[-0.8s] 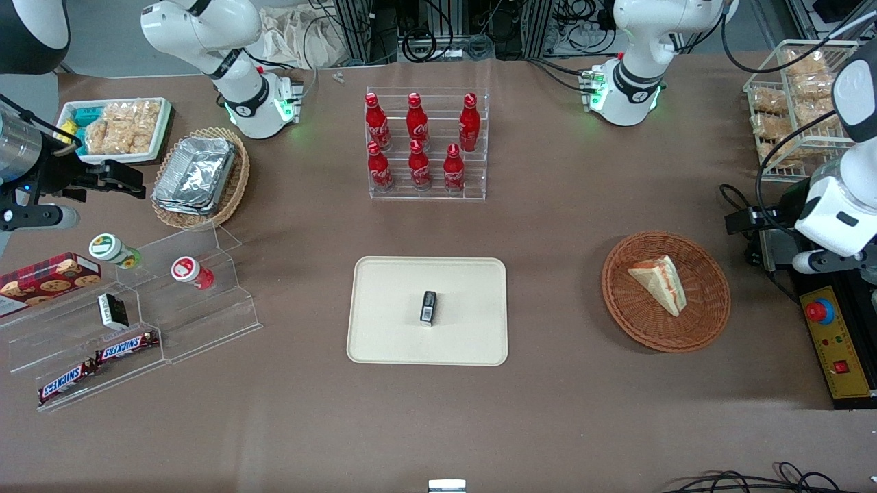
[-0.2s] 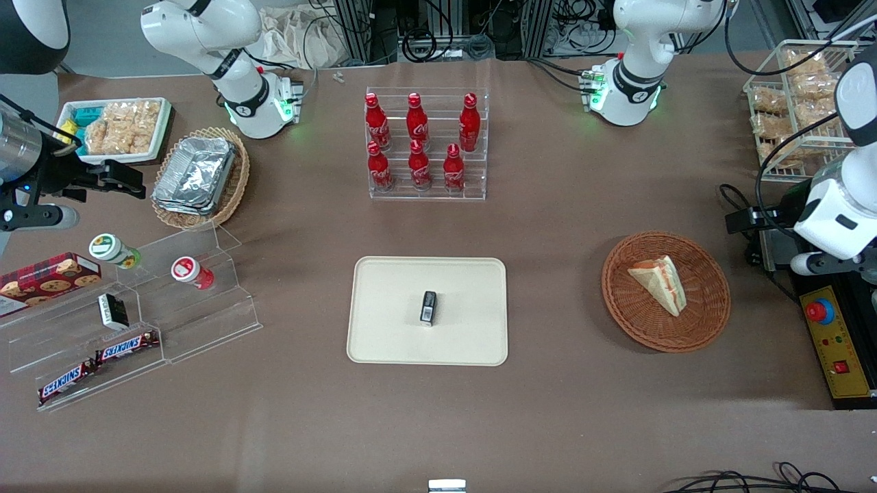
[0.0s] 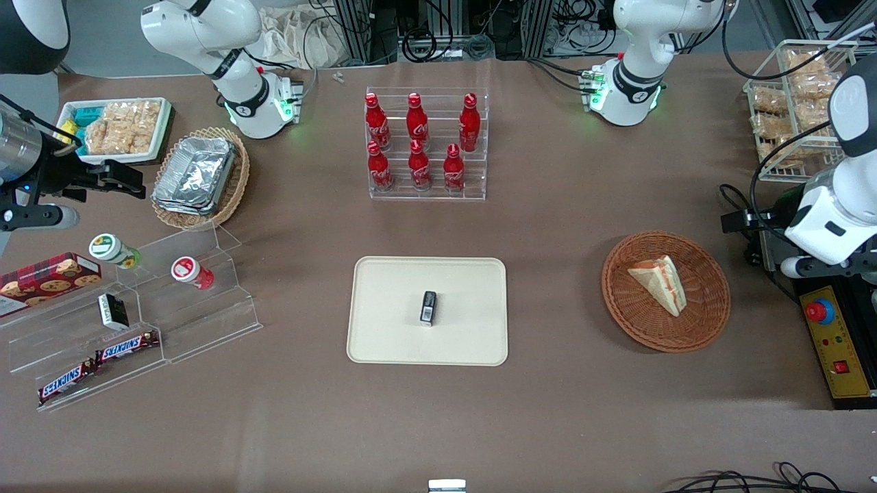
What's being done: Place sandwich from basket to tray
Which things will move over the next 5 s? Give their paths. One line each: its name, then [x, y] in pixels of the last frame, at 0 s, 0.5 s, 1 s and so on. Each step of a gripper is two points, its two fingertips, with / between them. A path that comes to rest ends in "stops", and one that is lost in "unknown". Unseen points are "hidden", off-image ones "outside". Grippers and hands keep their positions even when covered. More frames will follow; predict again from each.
wrapped triangular sandwich: [660, 282] [660, 282] [660, 282] [660, 282] [660, 282] [660, 282] [657, 283] [669, 269] [653, 258] [632, 249] [585, 266]
gripper: [725, 236]/[776, 231] [706, 253]/[750, 247] [680, 269]/[717, 255] [666, 288]/[692, 262] [659, 291]/[682, 264] [658, 292]/[677, 267] [661, 285]/[669, 275] [670, 269]/[675, 263] [696, 243]/[702, 239] [648, 237]/[655, 235] [580, 233]/[588, 233]

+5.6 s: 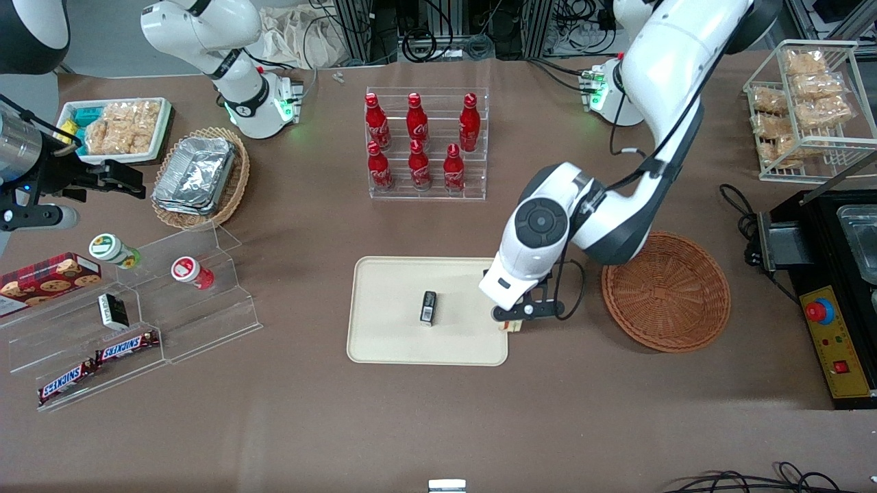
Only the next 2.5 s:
wrapped triangular sandwich: [510, 303] hidden hidden hidden hidden [485, 299]
gripper: [511, 289]/[517, 289] [495, 293]/[501, 293] [490, 295]/[497, 295] [475, 292]/[507, 291] [488, 279]/[527, 278] [510, 273]/[551, 272]

